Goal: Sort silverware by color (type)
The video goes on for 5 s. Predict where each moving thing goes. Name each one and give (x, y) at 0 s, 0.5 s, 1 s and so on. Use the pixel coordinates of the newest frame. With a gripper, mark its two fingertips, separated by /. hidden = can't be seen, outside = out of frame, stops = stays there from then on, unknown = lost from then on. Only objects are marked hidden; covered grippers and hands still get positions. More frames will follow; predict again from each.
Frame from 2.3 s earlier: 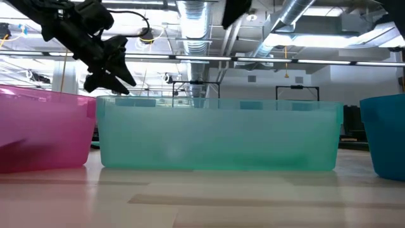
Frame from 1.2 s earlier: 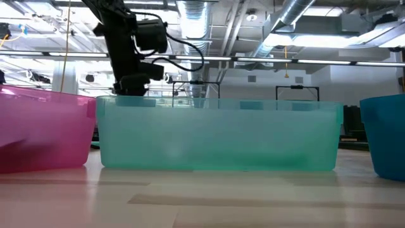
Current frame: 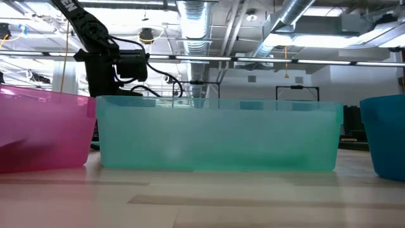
green-handled metal spoon: (100, 144) (113, 125) (144, 80) (174, 35) (197, 16) (213, 20) (218, 22) (219, 20) (219, 19) (220, 20) (222, 22)
robot's left gripper: (107, 151)/(108, 152) (134, 130)/(135, 130) (172, 48)/(172, 46) (181, 18)/(181, 16) (211, 22)/(211, 19) (222, 17)/(222, 14) (221, 19)/(222, 17) (222, 18)/(222, 15) (222, 18)/(222, 15) (216, 40)/(218, 28) (194, 54)/(196, 43)
robot's right gripper: outside outside outside outside/(266, 8) (245, 20)/(246, 32) (220, 8)/(223, 28) (209, 4)/(211, 23) (215, 6)/(216, 16) (215, 7)/(215, 11) (216, 9)/(216, 13) (217, 17)/(217, 21)

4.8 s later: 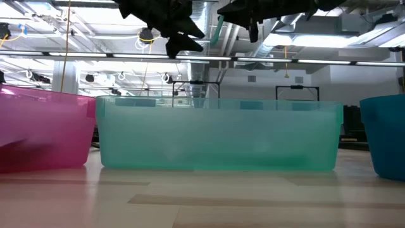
green-handled metal spoon: (221, 21) (225, 26) (220, 23) (213, 32) (222, 67) (221, 88) (215, 113) hidden hidden hidden hidden
robot's left gripper: (202, 49)/(203, 37) (181, 51)/(183, 42) (157, 27)/(160, 19) (142, 23)/(145, 15) (144, 27)/(148, 20) (148, 39)/(153, 32) (146, 40)/(151, 33) (146, 40)/(151, 34) (144, 41)/(150, 36) (146, 47)/(152, 41) (174, 24)/(179, 12)
robot's right gripper: (216, 12)/(217, 16) (218, 23)/(219, 26) (217, 20)/(218, 24) (191, 21)/(193, 26) (213, 55)/(212, 59) (223, 98)/(222, 101) (220, 129)/(219, 130) (207, 146)/(206, 148) (209, 83)/(207, 92) outside outside

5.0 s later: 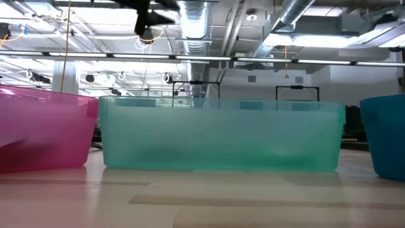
robot's left gripper: (174, 24)/(179, 12) (170, 5)/outside (183, 11)/(188, 3) outside (160, 44)/(168, 39) (155, 24)/(162, 22) (158, 61)/(163, 58) (148, 108)/(152, 108) (136, 124)/(141, 124) (128, 138)/(133, 140) (128, 148)/(130, 150)
robot's right gripper: outside outside outside outside outside outside (222, 1)/(223, 6) (208, 8)/(208, 12) (208, 20)/(210, 24) (209, 23)/(211, 27) (214, 28)/(216, 31)

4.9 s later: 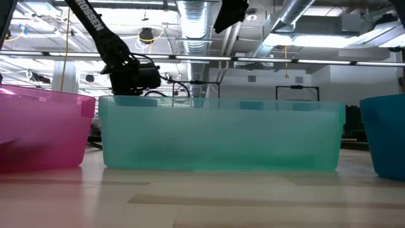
robot's left gripper: (128, 147)/(132, 150) (161, 115)/(163, 114) outside outside outside outside outside outside outside outside outside
robot's right gripper: (215, 28)/(216, 32) outside outside outside outside outside outside outside outside outside outside

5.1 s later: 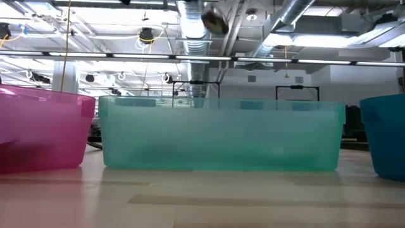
green-handled metal spoon: (201, 3) (190, 34) (206, 67) (202, 69) (205, 76) hidden hidden hidden hidden hidden hidden
robot's left gripper: outside outside (170, 6)/(170, 6) outside (160, 11)/(160, 11) (162, 21)/(162, 21) (170, 47)/(170, 47) outside (162, 15)/(162, 15) (167, 11)/(167, 11) (168, 33)/(168, 33)
robot's right gripper: outside (185, 37)/(186, 38) (202, 73)/(203, 73) (195, 76)/(196, 76) (201, 85)/(202, 86) (216, 132)/(217, 130) (193, 103)/(196, 103) (188, 23)/(194, 30) outside (188, 48)/(193, 49) (202, 65)/(207, 67)

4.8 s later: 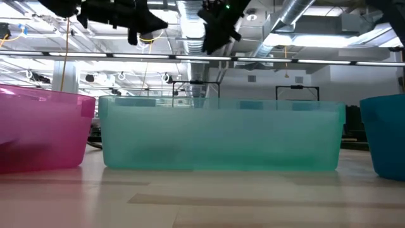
robot's left gripper: (167, 26)/(167, 26) (158, 30)/(159, 29) (145, 64)/(150, 59) (145, 84)/(150, 78) (140, 79)/(143, 75) (135, 113)/(140, 110) (161, 124)/(166, 120) (170, 135)/(176, 133) (163, 146)/(169, 145) (170, 150)/(170, 149) (175, 143)/(176, 143)
robot's right gripper: (201, 51)/(207, 53) (173, 74)/(179, 79) (167, 124)/(181, 128) (165, 122)/(180, 125) (172, 99)/(186, 107) (209, 51)/(220, 60) (230, 50)/(240, 56) (236, 49)/(244, 55) stops

